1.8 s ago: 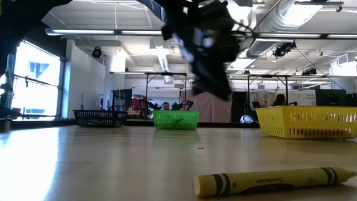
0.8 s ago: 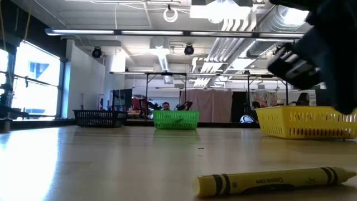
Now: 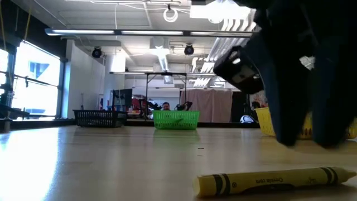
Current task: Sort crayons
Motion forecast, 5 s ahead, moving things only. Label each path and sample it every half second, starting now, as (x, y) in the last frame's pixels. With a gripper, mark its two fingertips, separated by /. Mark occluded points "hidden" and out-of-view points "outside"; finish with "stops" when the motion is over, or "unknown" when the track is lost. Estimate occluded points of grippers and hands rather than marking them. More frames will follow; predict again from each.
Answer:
yellow crayon: (275, 181) (236, 167) (233, 166) (203, 111) (182, 94) (181, 89) hidden hidden hidden hidden hidden
robot's left gripper: outside outside outside outside outside outside (67, 3)/(66, 2) (74, 7)/(73, 7) (80, 12)/(80, 11) (88, 16)/(89, 16) (95, 16)/(97, 15)
robot's right gripper: (321, 122)/(295, 127) (264, 154)/(244, 150) (275, 191)/(274, 190) (220, 108)/(219, 108) (186, 94)/(186, 95) (185, 91)/(185, 91) (179, 82)/(183, 86) (202, 8)/(201, 16) (246, 15)/(245, 24) (253, 26)/(252, 34) (263, 34)/(262, 42)

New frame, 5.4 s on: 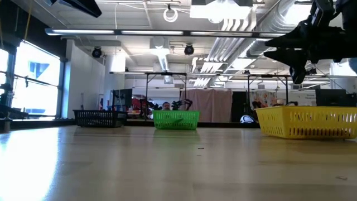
robot's left gripper: (100, 15)/(101, 14) (101, 17)/(103, 16) (101, 17)/(103, 16) (101, 17)/(102, 16) (101, 18)/(102, 17) (105, 42)/(105, 42) (92, 76)/(92, 74) (82, 84)/(82, 82) (85, 61)/(84, 59) (88, 54)/(87, 51) (91, 53)/(91, 50)
robot's right gripper: (265, 45)/(264, 53) (263, 64)/(264, 70) (264, 67)/(265, 73) (268, 53)/(268, 61) (270, 63)/(271, 69) (272, 73)/(273, 79) stops

